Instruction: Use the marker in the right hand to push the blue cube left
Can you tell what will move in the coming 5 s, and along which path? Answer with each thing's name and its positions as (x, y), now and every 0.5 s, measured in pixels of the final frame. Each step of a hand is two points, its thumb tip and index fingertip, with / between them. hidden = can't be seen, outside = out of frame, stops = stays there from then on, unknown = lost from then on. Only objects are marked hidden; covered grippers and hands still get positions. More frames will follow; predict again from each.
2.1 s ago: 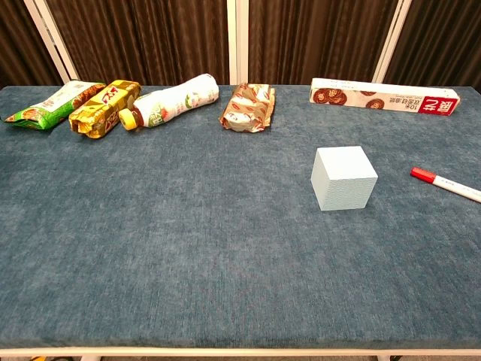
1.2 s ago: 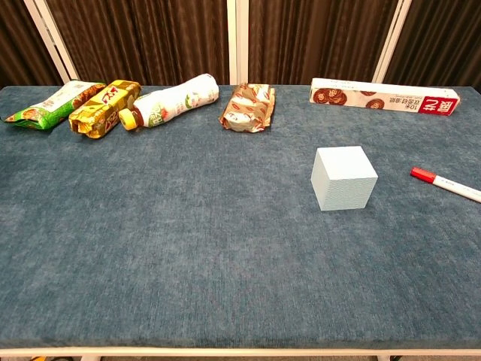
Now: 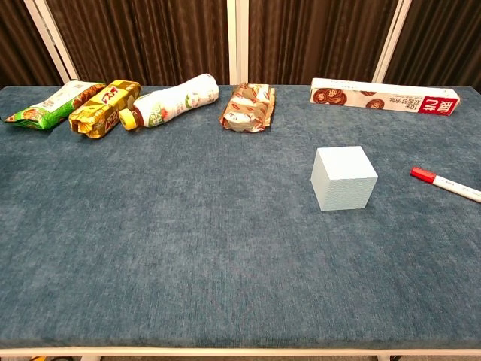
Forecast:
light blue cube: (343, 178) (343, 178) (343, 178) (343, 178) (343, 178) (343, 178) (343, 178) (343, 178) (343, 178) (335, 176) (322, 175)
white marker with red cap: (454, 187) (454, 187) (454, 187) (454, 187) (454, 188) (457, 187) (465, 172) (467, 164) (450, 174) (413, 175) (397, 172)
right robot hand: outside (479, 195)/(478, 180) (474, 196)/(471, 183) (471, 200)/(467, 188) (469, 199)/(466, 187) (470, 196)/(468, 186) (478, 180)/(476, 170) (479, 171)/(477, 161) (464, 182)/(458, 170) (428, 182)/(419, 169) (412, 179)/(403, 166)

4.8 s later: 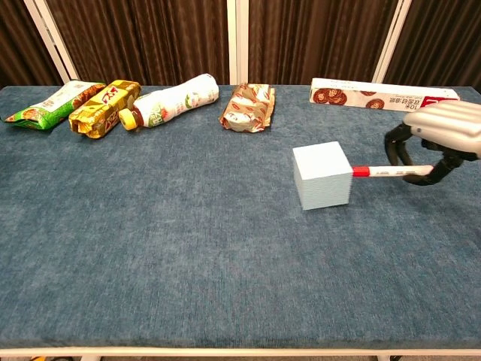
light blue cube: (322, 174) (320, 176) (299, 175) (292, 176) (272, 177) (259, 179) (238, 180) (212, 183) (199, 184) (167, 186) (161, 189)
white marker with red cap: (390, 171) (407, 174) (371, 171) (368, 172) (345, 173) (339, 174) (309, 175) (291, 176) (287, 184) (243, 178) (265, 173)
right robot hand: (405, 178)/(395, 165) (422, 180)/(413, 167) (386, 177)/(377, 164) (383, 178)/(373, 165) (360, 179)/(350, 166) (354, 181)/(344, 168) (325, 180)/(315, 167) (307, 182)/(298, 169) (302, 188)/(292, 176) (258, 183)/(249, 170) (279, 178)/(270, 165)

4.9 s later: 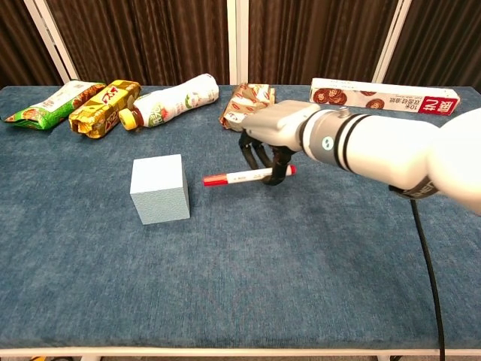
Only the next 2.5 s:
white marker with red cap: (250, 175) (327, 162) (362, 177) (371, 186) (368, 183) (365, 193)
right robot hand: (264, 180)/(255, 168) (340, 169)/(332, 156) (376, 183)/(368, 171) (385, 193)/(377, 180) (382, 191)/(374, 178) (377, 203)/(374, 177)

